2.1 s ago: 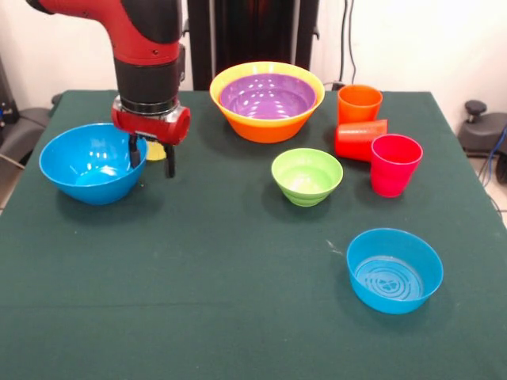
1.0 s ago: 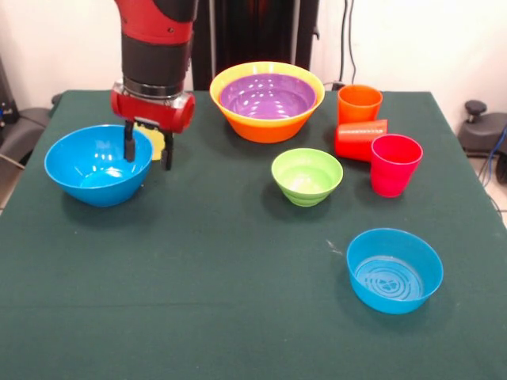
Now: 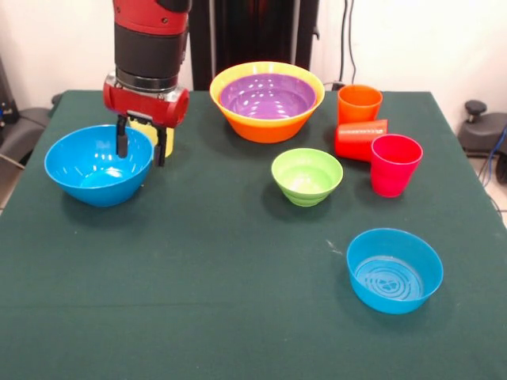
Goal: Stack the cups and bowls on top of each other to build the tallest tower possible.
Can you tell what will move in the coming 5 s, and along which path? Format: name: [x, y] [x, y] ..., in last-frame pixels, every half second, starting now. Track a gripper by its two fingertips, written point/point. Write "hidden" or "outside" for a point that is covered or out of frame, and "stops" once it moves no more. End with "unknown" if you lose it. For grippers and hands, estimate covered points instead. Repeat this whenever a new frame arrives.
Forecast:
glossy blue bowl: [99, 165] [99, 165] [99, 165] [103, 167] [96, 166] [96, 166] [86, 147] [86, 91] [147, 57] [216, 44] [217, 58]
gripper: [156, 165]/[130, 157] [159, 172]/[133, 165] [164, 182]/[140, 175] [165, 183]/[150, 179] [147, 178]/[146, 178] [147, 178]/[146, 178] [134, 162]/[134, 162] [125, 100]/[125, 100] [189, 51]/[189, 51] [264, 42]/[264, 42] [254, 62]/[254, 62]

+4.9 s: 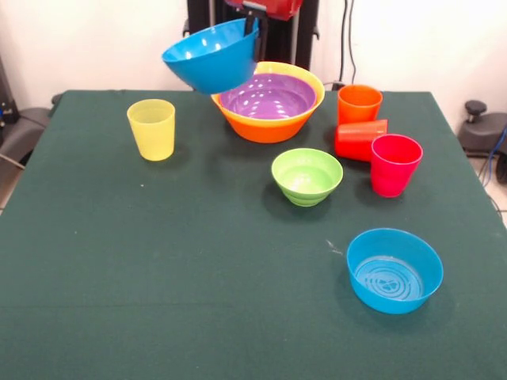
glossy blue bowl: [213, 56] [231, 66] [252, 66] [237, 69] [217, 71] [230, 73] [251, 76] [257, 79] [258, 86] [264, 93] [264, 93]
gripper: [254, 60]/[254, 60] [274, 71]/[274, 71] [302, 70]/[302, 70] [271, 78]/[271, 78] [247, 82]/[247, 82] [266, 85]/[266, 85] [290, 86]/[290, 86] [292, 91]/[292, 91] [298, 100]/[278, 89] [298, 99]/[278, 88] [288, 80]/[268, 68]

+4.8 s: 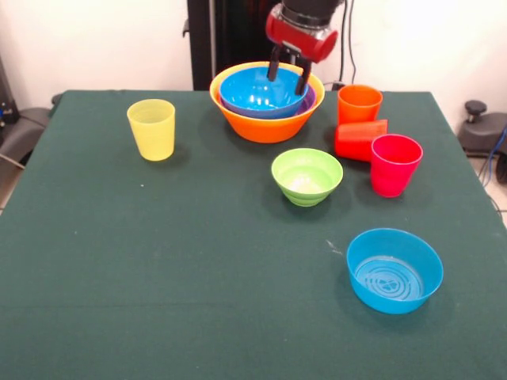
gripper: [296, 95]/[276, 84] [274, 76]/[253, 64] [233, 101]/[213, 87] [242, 141]/[219, 126] [268, 188]/[243, 172] [285, 232]/[261, 213] [345, 254]/[320, 233] [402, 233]/[376, 213] [390, 229]/[365, 209] [351, 240]/[329, 219] [336, 248]/[316, 226]

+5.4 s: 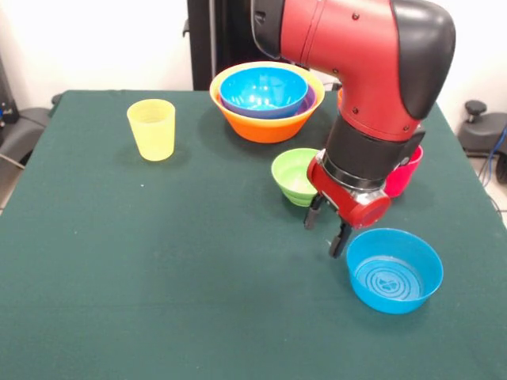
translucent blue flat-bottomed bowl: [394, 271] [409, 275] [427, 281] [431, 283] stops
gripper: [326, 253]/[308, 232] [341, 252]/[322, 231] [380, 251]/[360, 230] [394, 224]/[373, 203] [387, 204]/[363, 183] [343, 243]/[318, 221] [364, 257]/[341, 236] [389, 240]/[367, 220] [398, 240]/[375, 220] [397, 263]/[375, 243] [400, 291]/[378, 270]

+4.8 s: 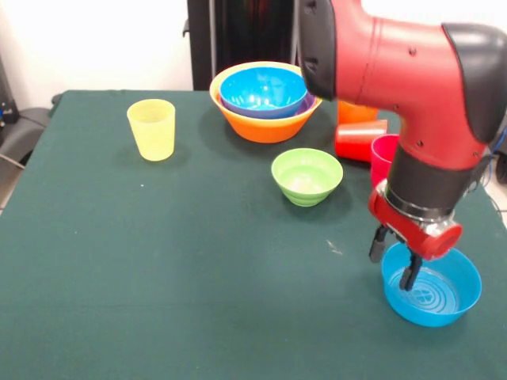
translucent blue flat-bottomed bowl: [431, 283] [433, 284] [433, 285] [444, 299] [438, 296] [423, 246] [397, 143] [299, 42] [245, 30] [276, 40] [265, 31]
gripper: [397, 283]/[375, 262] [405, 294]/[382, 272] [397, 292]/[378, 273] [398, 281]/[397, 281] [399, 279]/[399, 279] [382, 234]/[382, 234] [367, 125]/[367, 125] [270, 20]/[270, 20] [215, 17]/[215, 17] [257, 26]/[257, 26] [248, 19]/[248, 19]

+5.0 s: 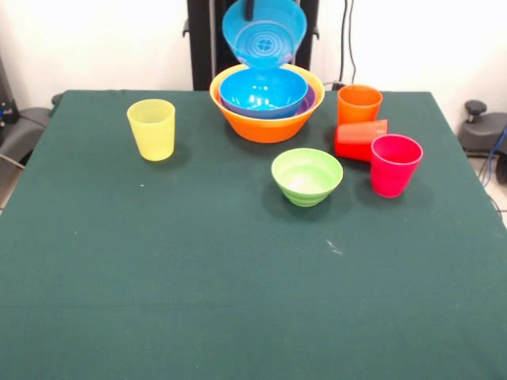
translucent blue flat-bottomed bowl: [265, 31] [250, 36] [269, 43] [273, 46] [276, 52] [278, 54] [276, 49] [269, 47] [257, 66] [258, 69] [259, 70]
gripper: [248, 19]/[248, 19] [232, 23]/[232, 23] [247, 33]/[247, 33] [251, 37]/[251, 37] [254, 46]/[254, 46] [256, 49]/[256, 49] [256, 41]/[256, 41] [249, 38]/[247, 36] [254, 42]/[239, 32] stops

